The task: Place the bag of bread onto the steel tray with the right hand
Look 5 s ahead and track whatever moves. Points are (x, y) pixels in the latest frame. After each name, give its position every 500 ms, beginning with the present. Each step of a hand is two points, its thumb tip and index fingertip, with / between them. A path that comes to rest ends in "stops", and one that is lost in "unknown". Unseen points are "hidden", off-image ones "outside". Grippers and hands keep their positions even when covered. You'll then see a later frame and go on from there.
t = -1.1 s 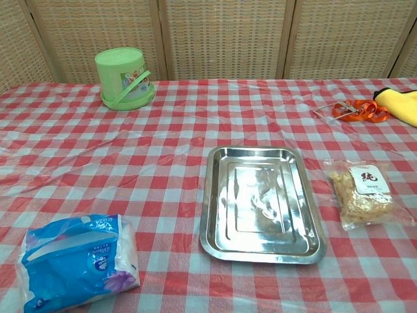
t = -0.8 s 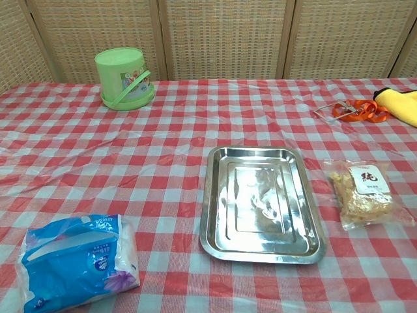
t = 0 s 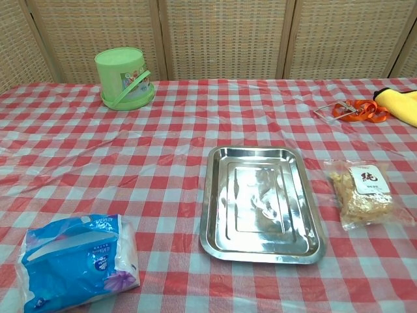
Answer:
clear bag of bread: (364, 194) (364, 194) (364, 194) (364, 194) (364, 194) (365, 198) (371, 203) (356, 177) (328, 133) (258, 134) (272, 146)
right robot hand: outside outside (413, 218)/(355, 121) (375, 219)/(327, 138) (364, 212)/(323, 143) (368, 216)/(334, 156) (372, 219)/(346, 173) (354, 190)/(332, 148) (324, 144)/(305, 101) (252, 148)/(233, 103) (266, 158)/(248, 117)

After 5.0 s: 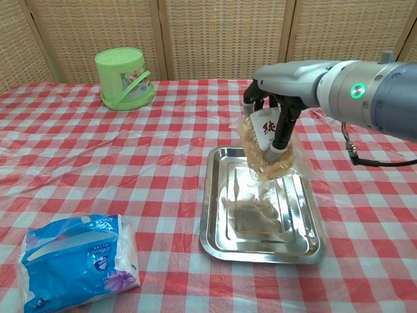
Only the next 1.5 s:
clear bag of bread: (272, 146) (274, 194) stops
right robot hand: (266, 158)/(248, 117) (281, 171)/(250, 121) (310, 155)/(274, 96) (384, 145)/(345, 68)

